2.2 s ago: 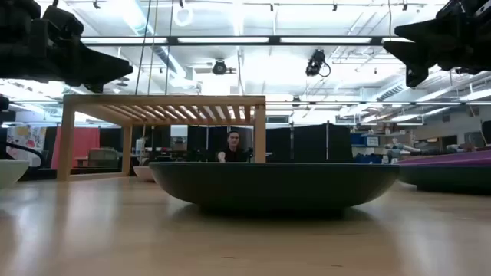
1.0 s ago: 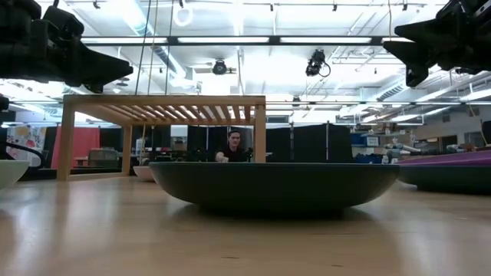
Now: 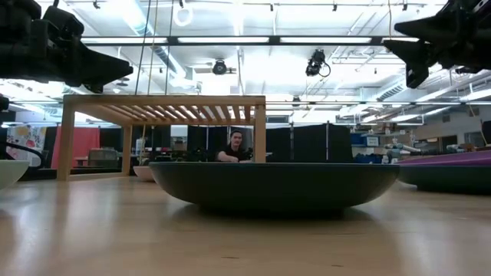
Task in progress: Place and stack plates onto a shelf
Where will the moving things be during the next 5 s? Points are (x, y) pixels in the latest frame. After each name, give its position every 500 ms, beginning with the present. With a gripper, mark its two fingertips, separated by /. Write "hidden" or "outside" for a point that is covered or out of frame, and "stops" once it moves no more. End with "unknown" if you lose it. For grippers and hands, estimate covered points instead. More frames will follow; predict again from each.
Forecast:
white plate: hidden hidden hidden hidden hidden hidden hidden hidden (355, 134) (321, 84) (298, 63)
robot's left gripper: (133, 71)/(129, 67) (133, 70)/(129, 66) (133, 70)/(129, 66) (133, 70)/(129, 66) (133, 70)/(129, 66) (133, 70)/(129, 66) (133, 70)/(129, 66) (133, 70)/(129, 66) (132, 44)/(128, 39) (133, 28)/(130, 22) outside
robot's right gripper: (392, 29)/(382, 43) (376, 24)/(373, 36) (344, 52)/(347, 59) (334, 96)/(338, 100) (343, 146)/(348, 147) (353, 170)/(357, 169) (359, 181)/(361, 179) (358, 171)/(358, 171) (341, 125)/(341, 125) (313, 72)/(313, 72) (303, 46)/(302, 46)

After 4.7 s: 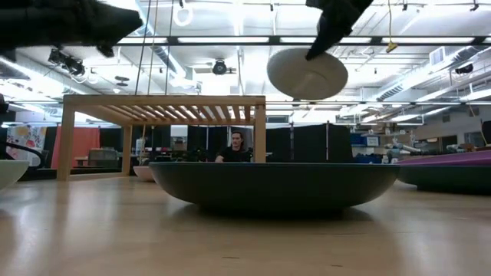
white plate: (308, 74) (291, 56) (288, 44) (287, 33) (283, 25) (276, 18) (268, 19) (261, 25) (242, 35) (214, 48) (186, 61)
robot's left gripper: (145, 21)/(142, 15) outside (244, 5)/(243, 2) outside (243, 4)/outside (240, 0)/outside outside outside (239, 3)/(239, 3) (235, 34)/(235, 34) (201, 63)/(201, 63)
robot's right gripper: (306, 59)/(306, 59) (303, 39)/(303, 39) (307, 25)/(307, 25) (314, 12)/(313, 12) (313, 0)/(312, 0) outside outside outside outside outside outside

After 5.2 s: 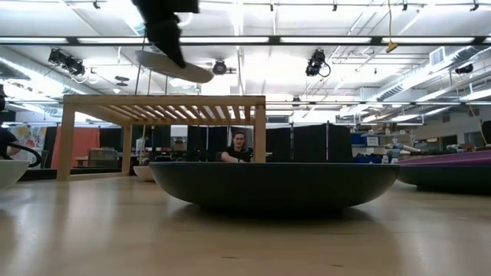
white plate: (174, 67) (148, 76) (133, 84) (133, 91) stops
robot's left gripper: (181, 65)/(181, 65) (147, 53)/(147, 53) (151, 88)/(151, 88) (151, 90)/(151, 90) (150, 90)/(151, 91) (152, 89)/(155, 89) (177, 65)/(181, 64) (185, 57)/(188, 54) (188, 53)/(191, 50) stops
robot's right gripper: outside outside outside outside outside outside (316, 33)/(311, 34) (379, 86)/(375, 89) (409, 121)/(406, 124) (440, 149)/(434, 149) (436, 157)/(432, 156)

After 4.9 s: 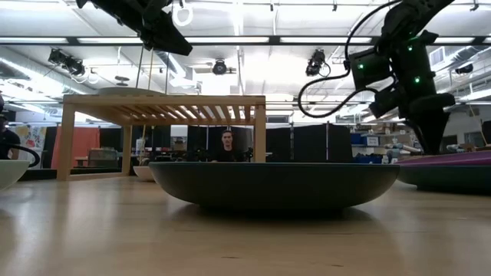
purple plate: (463, 159) (463, 159) (462, 159) (457, 152) (448, 135) (436, 113) (409, 83) (396, 57) (322, 41) (259, 30) (245, 35)
robot's left gripper: (189, 53)/(191, 49) (189, 53)/(191, 49) (188, 53)/(191, 49) (189, 53)/(191, 49) (189, 53)/(191, 49) (189, 53)/(191, 49) (189, 53)/(191, 49) (189, 53)/(191, 49) (192, 46)/(193, 41) (193, 39)/(193, 33) (200, 24)/(201, 16)
robot's right gripper: (435, 155)/(431, 154) (443, 164)/(438, 163) (443, 164)/(443, 164) (435, 147)/(435, 147) (428, 125)/(428, 125) (408, 106)/(408, 106) (384, 83)/(384, 83) (369, 68)/(369, 68) (322, 59)/(322, 59) (283, 45)/(283, 46) (279, 40)/(279, 40)

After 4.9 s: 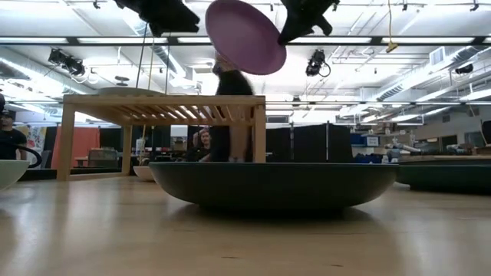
purple plate: (245, 37) (242, 28) (229, 23) (223, 23) (219, 24) (214, 29) (196, 37) (166, 45) (153, 54) (151, 66) (149, 78)
robot's left gripper: (198, 29)/(198, 21) (199, 10)/(204, 3) (194, 6)/(201, 1) (188, 14)/(192, 12) (189, 14)/(190, 13) (188, 16)/(189, 16) (169, 19)/(169, 19) (137, 27)/(137, 27) (137, 51)/(137, 51) (135, 62)/(135, 62) (133, 63)/(135, 62)
robot's right gripper: (279, 43)/(279, 43) (277, 32)/(277, 32) (265, 26)/(265, 26) (260, 22)/(260, 22) (253, 17)/(256, 20) (269, 25)/(275, 30) (303, 12)/(308, 18) (296, 19)/(300, 25) (293, 23)/(298, 29) stops

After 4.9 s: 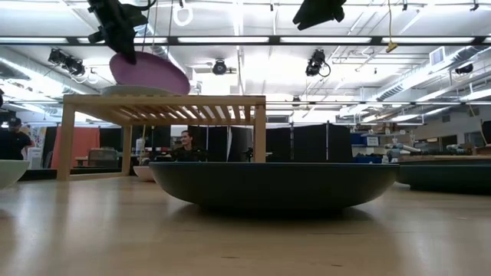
purple plate: (150, 75) (146, 87) stops
robot's left gripper: (133, 63)/(135, 62) (132, 63)/(136, 62) (132, 63)/(138, 61) (153, 53)/(156, 48) (156, 18)/(153, 5) (94, 21)/outside (37, 107)/(19, 93) (26, 145)/(8, 135) (19, 152)/outside (15, 166)/outside outside
robot's right gripper: (293, 23)/(298, 29) (293, 23)/(298, 29) (293, 23)/(298, 29) (293, 23)/(298, 29) (292, 19)/(296, 27) outside/(292, 1) outside outside (256, 23)/(255, 36) (250, 38)/(248, 49) (247, 37)/(245, 48)

